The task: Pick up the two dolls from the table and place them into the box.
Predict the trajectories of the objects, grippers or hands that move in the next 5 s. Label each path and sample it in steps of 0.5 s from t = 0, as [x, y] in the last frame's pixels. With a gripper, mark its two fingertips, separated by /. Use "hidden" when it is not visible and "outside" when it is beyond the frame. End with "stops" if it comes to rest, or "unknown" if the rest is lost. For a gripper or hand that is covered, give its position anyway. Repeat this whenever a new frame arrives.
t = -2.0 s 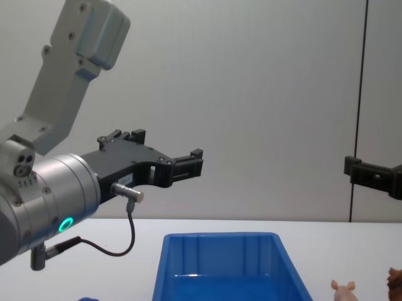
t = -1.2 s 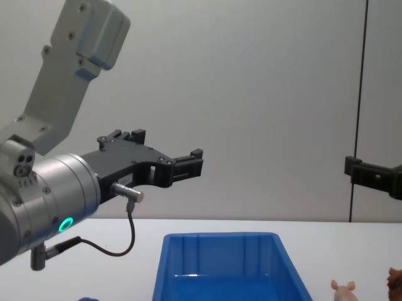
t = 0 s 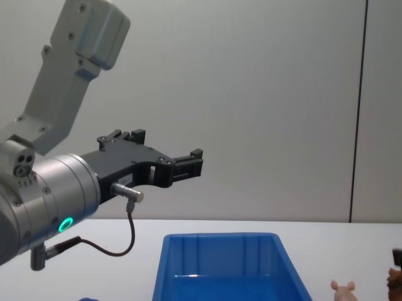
brown toy lion: [396, 287] [396, 287] [396, 287] [396, 283] [385, 262] [337, 235] [289, 208] [229, 286] [237, 292] stops
robot's right gripper: [396, 259]/outside outside outside outside [398, 280]/outside [358, 231]/[373, 227] [286, 226]/[301, 220] [241, 242]/[266, 230] [252, 235]/[297, 215] [298, 250]/[346, 232] [325, 294]/[374, 276]

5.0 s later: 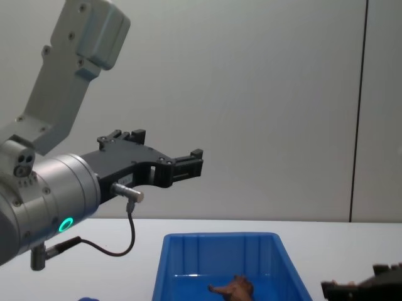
pink toy pig: [345, 296] [345, 296] [345, 296] [342, 286] [332, 253] [298, 208] hidden hidden hidden hidden hidden
robot's left gripper: [140, 135]/[193, 154] [140, 135]/[193, 154] [140, 135]/[193, 154] [140, 135]/[193, 154] [140, 135]/[193, 154] [140, 135]/[193, 154] [140, 135]/[193, 154] [140, 135]/[193, 154] [140, 135]/[193, 154] [107, 147]/[161, 167] [63, 202]/[118, 222]
robot's right gripper: [325, 294]/[374, 276] outside outside outside [330, 272]/[348, 265] [288, 232]/[305, 223] [233, 238]/[268, 220] [241, 236]/[286, 214] [284, 239]/[327, 217] [297, 240]/[340, 219] [301, 241]/[344, 219]

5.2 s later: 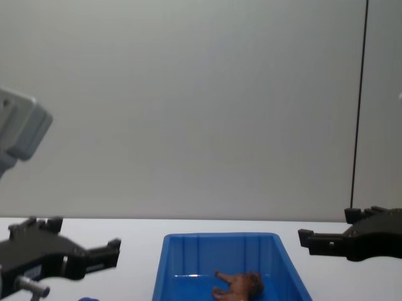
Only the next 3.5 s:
blue ball: [89, 300] [89, 300] [89, 300] [88, 299] [91, 294] [120, 262] [173, 198] [188, 288]
robot's left gripper: [57, 222]/[112, 242] [59, 268]/[108, 290] [61, 297]/outside outside outside [102, 256]/[119, 266] [160, 188]/[184, 203] [189, 155]/[230, 182]

